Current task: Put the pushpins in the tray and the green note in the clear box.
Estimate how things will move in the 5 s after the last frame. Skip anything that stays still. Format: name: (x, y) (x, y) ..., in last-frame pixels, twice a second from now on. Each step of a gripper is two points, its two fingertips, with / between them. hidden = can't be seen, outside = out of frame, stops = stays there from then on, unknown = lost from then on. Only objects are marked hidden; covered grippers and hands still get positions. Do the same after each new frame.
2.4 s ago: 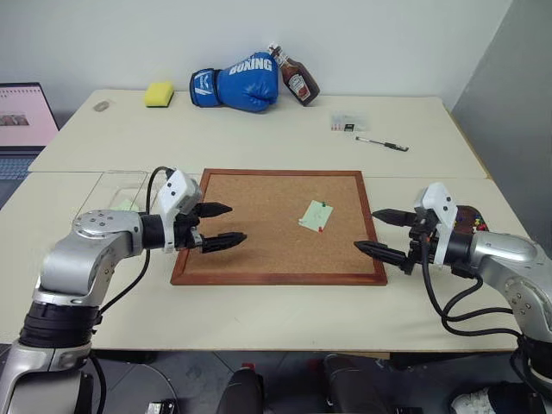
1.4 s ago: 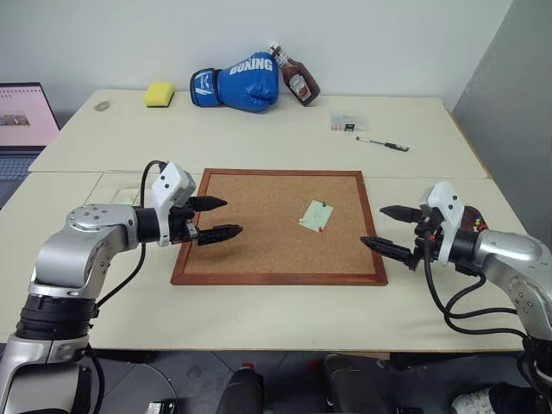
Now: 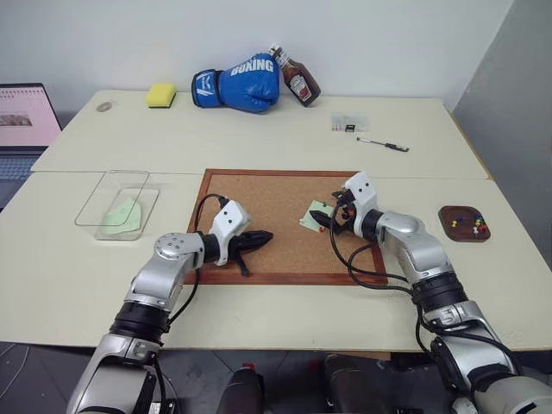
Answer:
green pushpin: (323, 204) hidden hidden hidden hidden hidden hidden hidden (474, 216) stops
right gripper: (331, 194)/(310, 211) (327, 190)/(311, 202) (324, 185)/(316, 192) (321, 179)/(320, 182) (430, 187)/(428, 189) (463, 197)/(458, 202) (465, 205)/(453, 215) (422, 211)/(410, 225) (369, 218)/(357, 234) (331, 224)/(321, 238) (317, 228)/(311, 237)

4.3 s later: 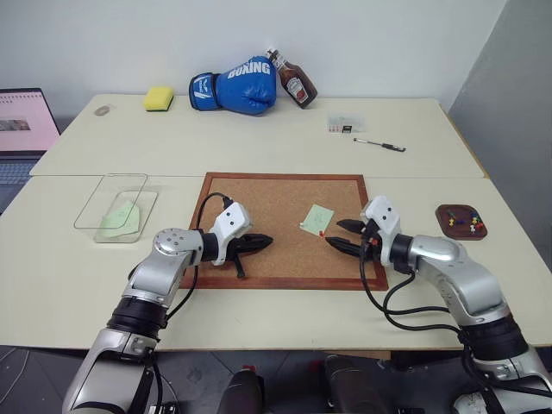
red pushpin: (320, 233) (320, 233) (320, 233) hidden hidden hidden hidden hidden hidden (467, 217) (467, 217)
right gripper: (336, 223)/(325, 238) (322, 226)/(315, 237) (314, 229)/(311, 235) (320, 218)/(319, 220) (352, 202)/(351, 205) (410, 210)/(408, 212) (456, 216)/(455, 218) (452, 196)/(447, 209) (417, 192)/(409, 210) (336, 212)/(325, 229) (303, 218)/(292, 234)

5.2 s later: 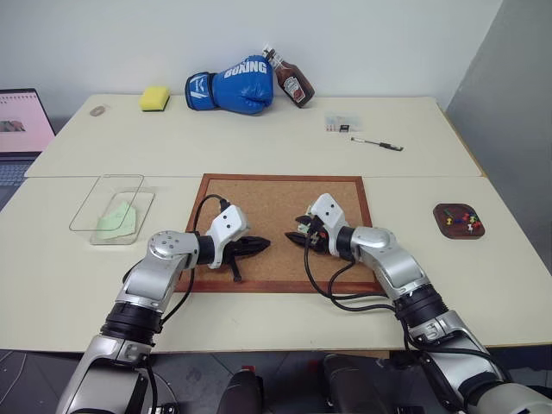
green paper note: (315, 221) (315, 221) hidden (323, 199) (328, 184) (319, 173) (317, 170) (314, 170) (302, 172) (353, 205) (362, 222)
left gripper: (270, 241)/(270, 244) (269, 241)/(269, 244) (272, 239)/(273, 243) (285, 224)/(291, 237) (299, 198)/(313, 216) (305, 174)/(325, 191) (312, 166)/(325, 177) (312, 167)/(317, 171) (302, 170)/(304, 172) (354, 204)/(355, 207) (364, 222)/(364, 225)
right gripper: (295, 219)/(285, 234) (294, 219)/(293, 222) (306, 195)/(305, 198) (314, 181)/(313, 183) (321, 161)/(320, 164) (317, 147)/(315, 150) (316, 144)/(314, 147) (316, 143)/(314, 146) (329, 138)/(329, 141) (452, 198)/(450, 201) (455, 217)/(454, 219)

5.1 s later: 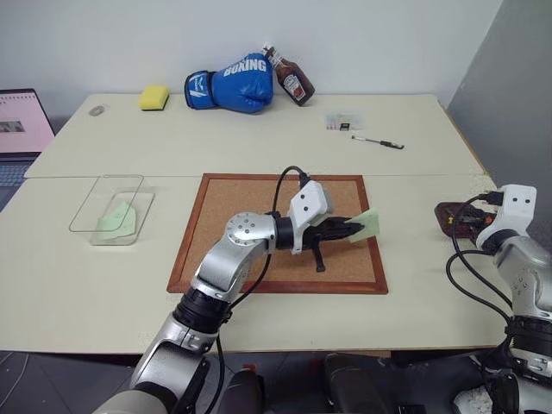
green paper note: (362, 225) (363, 228) (356, 224) (311, 199) (237, 169) hidden (88, 161) (113, 170) (128, 183) (135, 183) (136, 185)
green pushpin: hidden hidden hidden hidden (472, 212) (486, 221) (484, 220) stops
red pushpin: hidden hidden hidden hidden (464, 213) (479, 221) (477, 220) (477, 220) (477, 220) hidden hidden
white pushpin: hidden hidden hidden hidden (459, 221) (473, 229) (471, 228) hidden hidden hidden hidden
left gripper: (364, 225)/(364, 228) (365, 227)/(365, 229) (358, 223)/(358, 226) (311, 198)/(312, 200) (236, 166)/(239, 168) (81, 168)/(84, 168) (88, 168)/(91, 168) (108, 177)/(111, 177) (122, 189)/(125, 189) (129, 189)/(131, 189) (125, 189)/(135, 191)
right gripper: (450, 218)/(448, 221) (455, 216)/(454, 219) (453, 210)/(441, 222) (398, 201)/(379, 219) (331, 186)/(307, 213) (295, 169)/(273, 204) (299, 167)/(277, 200) (307, 165)/(283, 197) (309, 165)/(285, 197) (311, 160)/(287, 191) (313, 160)/(289, 190)

